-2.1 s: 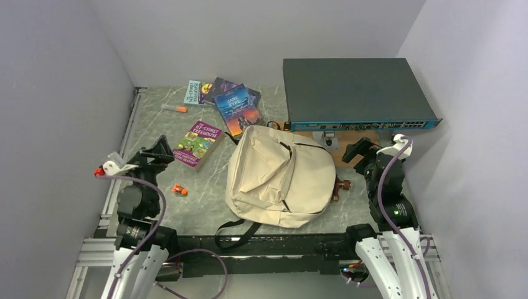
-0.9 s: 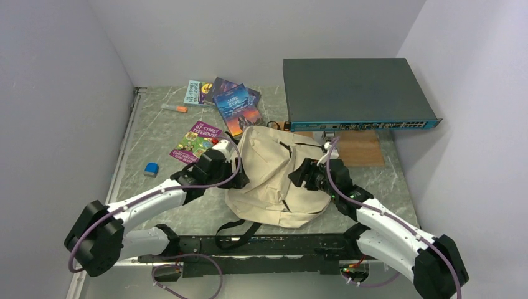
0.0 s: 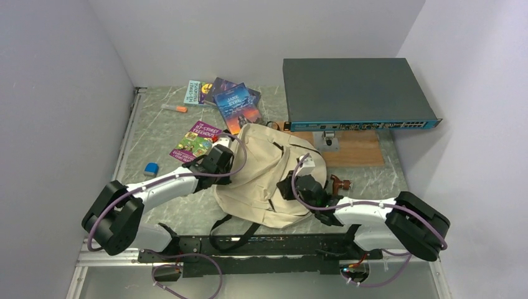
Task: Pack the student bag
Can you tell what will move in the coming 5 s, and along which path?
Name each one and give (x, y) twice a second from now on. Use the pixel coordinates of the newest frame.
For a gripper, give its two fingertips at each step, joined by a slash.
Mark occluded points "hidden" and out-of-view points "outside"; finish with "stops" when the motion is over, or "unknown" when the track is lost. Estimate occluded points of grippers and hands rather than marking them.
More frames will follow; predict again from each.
robot's left gripper: (224, 177)/(228, 177) (225, 178)/(228, 178) (228, 180)/(231, 180) (227, 180)/(231, 181) (243, 167)/(255, 167) (274, 156)/(280, 152) (274, 156)/(280, 149) (277, 153)/(280, 151) (274, 159)/(278, 155) stops
robot's right gripper: (277, 183)/(278, 183) (279, 169)/(294, 170) (276, 165)/(289, 167) (279, 164)/(280, 164) (279, 168)/(279, 168) (281, 167)/(281, 168) (282, 168)/(282, 168) (282, 169)/(282, 169) (282, 169)/(282, 169) (283, 169)/(283, 169) (285, 160)/(291, 161)

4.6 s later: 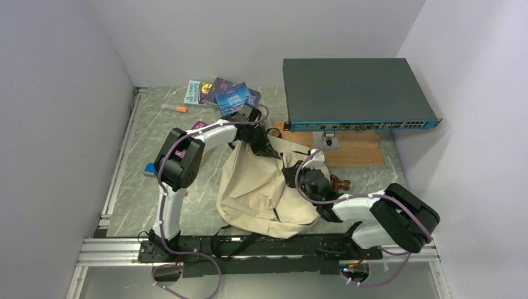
robot's left gripper: (276, 156)/(276, 156) (277, 154)/(277, 154) (272, 158)/(282, 153) (269, 157)/(281, 149) (270, 158)/(280, 152) (274, 155)/(278, 153) (274, 155)/(274, 155) (276, 165)/(276, 165) (274, 184)/(274, 184) (262, 209)/(263, 209) (256, 194)/(271, 193)
robot's right gripper: (283, 168)/(284, 168) (287, 158)/(292, 159) (284, 159)/(288, 160) (284, 159)/(288, 160) (286, 160)/(286, 160) (286, 159)/(287, 159) (287, 159)/(287, 159) (288, 158)/(288, 158) (288, 157)/(289, 157) (288, 157)/(288, 157) (283, 171)/(293, 171)

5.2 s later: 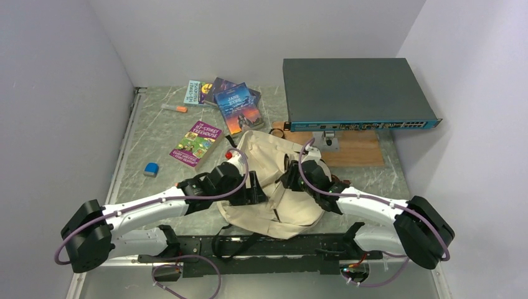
robot's left gripper: (251, 200)/(267, 199) (267, 188)/(281, 187) (274, 182)/(281, 182) (280, 184)/(284, 184) (277, 188)/(277, 188) (268, 212)/(268, 212) (265, 215)/(265, 215) (264, 220)/(264, 220) stops
robot's right gripper: (282, 177)/(289, 178) (288, 179)/(288, 179) (288, 179)/(288, 179) (288, 179)/(288, 179) (291, 178)/(291, 178) (291, 175)/(291, 175) (287, 176)/(290, 176) (282, 184)/(293, 184) (280, 188)/(283, 188) (277, 189)/(288, 188) (285, 189)/(285, 189)

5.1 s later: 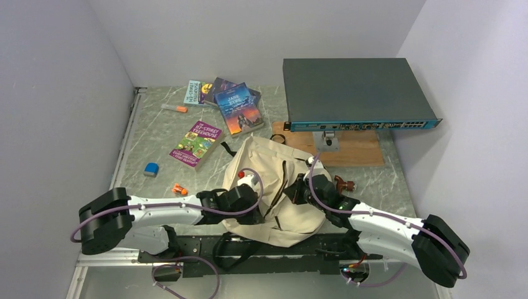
small orange item: (180, 190) (180, 190) hidden (180, 190) (180, 190) (180, 190) (180, 190) (179, 190) (187, 185) (225, 183) (274, 185)
robot's left gripper: (263, 221)/(263, 221) (247, 205)/(264, 205) (239, 181)/(256, 178) (172, 197)/(191, 181) (172, 202)/(187, 186) (173, 197)/(182, 187) (173, 193)/(182, 186) (176, 193)/(182, 188) (178, 188)/(183, 183) (221, 189)/(225, 187) (282, 179)/(287, 178)
robot's right gripper: (285, 189)/(285, 189) (288, 192)/(288, 192) (289, 193)/(289, 193) (286, 193)/(287, 193) (287, 192)/(287, 192) (287, 193)/(287, 193) (289, 191)/(290, 191) (288, 188)/(295, 187) (284, 184)/(295, 183) (289, 185)/(289, 185) (288, 185)/(288, 185)

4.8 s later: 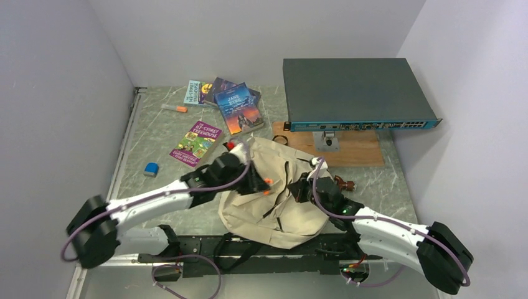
small orange item: (266, 187) (289, 182) (288, 194) (294, 184) (298, 174) (296, 179) stops
robot's left gripper: (264, 188)/(269, 187) (288, 183)/(292, 182) (286, 195)/(290, 195) (294, 184)/(299, 185) (294, 176)/(299, 177) (291, 179)/(305, 181) (287, 182)/(298, 184) (283, 196)/(297, 201) (284, 195)/(284, 195) (277, 183)/(284, 185) (287, 185)/(295, 188)
robot's right gripper: (288, 185)/(288, 185) (291, 185)/(291, 184) (296, 185)/(296, 185) stops

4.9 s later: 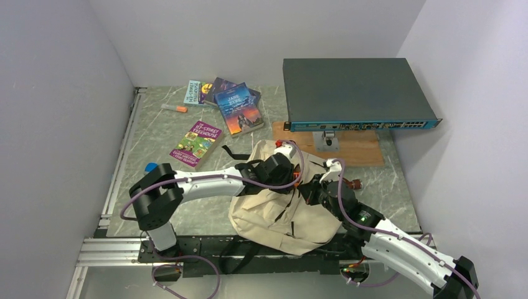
small orange item: (296, 178) (298, 178) (295, 179) (287, 184) (284, 191) (282, 191) (284, 192) (286, 193) hidden (285, 195) (285, 195)
robot's left gripper: (286, 185)/(292, 187) (290, 187)/(296, 189) (292, 187)/(292, 187) (283, 176)/(283, 176) (285, 175)/(285, 175) (278, 175)/(278, 175) (284, 174)/(284, 174) (272, 173)/(275, 174) (208, 166)/(230, 163) (139, 177)/(159, 160) (138, 172)/(156, 157)
robot's right gripper: (299, 186)/(299, 186) (299, 186)/(300, 186) (300, 187)/(300, 187) (300, 185)/(300, 185) (295, 178)/(295, 178) (297, 177)/(297, 177) (298, 170)/(298, 170) (297, 174)/(297, 174) stops

